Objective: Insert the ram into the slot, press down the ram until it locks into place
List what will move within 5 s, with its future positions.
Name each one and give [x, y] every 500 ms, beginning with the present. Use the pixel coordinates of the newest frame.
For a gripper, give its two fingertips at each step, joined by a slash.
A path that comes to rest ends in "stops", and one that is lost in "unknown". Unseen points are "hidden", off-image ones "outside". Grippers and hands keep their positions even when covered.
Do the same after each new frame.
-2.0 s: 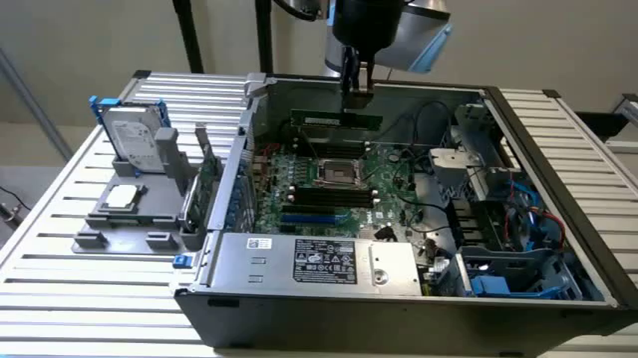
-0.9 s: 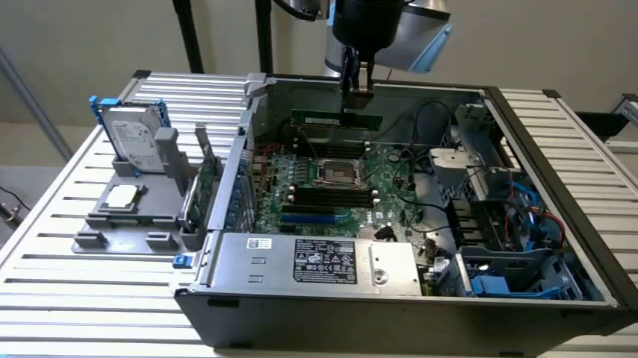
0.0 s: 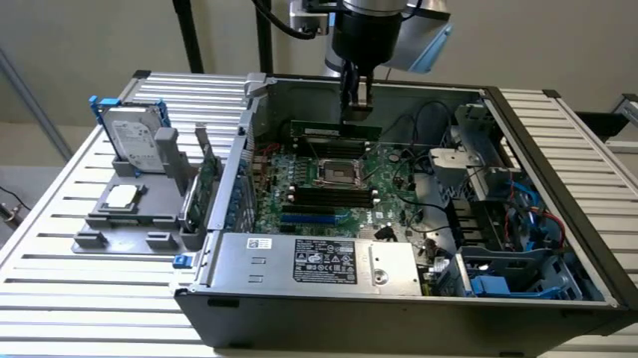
green RAM stick: [336, 130] [336, 138] [337, 145] [339, 152] [340, 158] [339, 163] [339, 167] [337, 171] [336, 176] [335, 181] [335, 184]
gripper: [346, 127]/[346, 128] [345, 134]/[346, 136] [346, 141]/[347, 142] [348, 148]/[348, 149] [349, 153]/[349, 155] [348, 158]/[348, 160] [347, 162]/[347, 164] [345, 167]/[345, 168] [343, 171]/[344, 172] [342, 176]/[343, 177] [342, 179]/[342, 181]

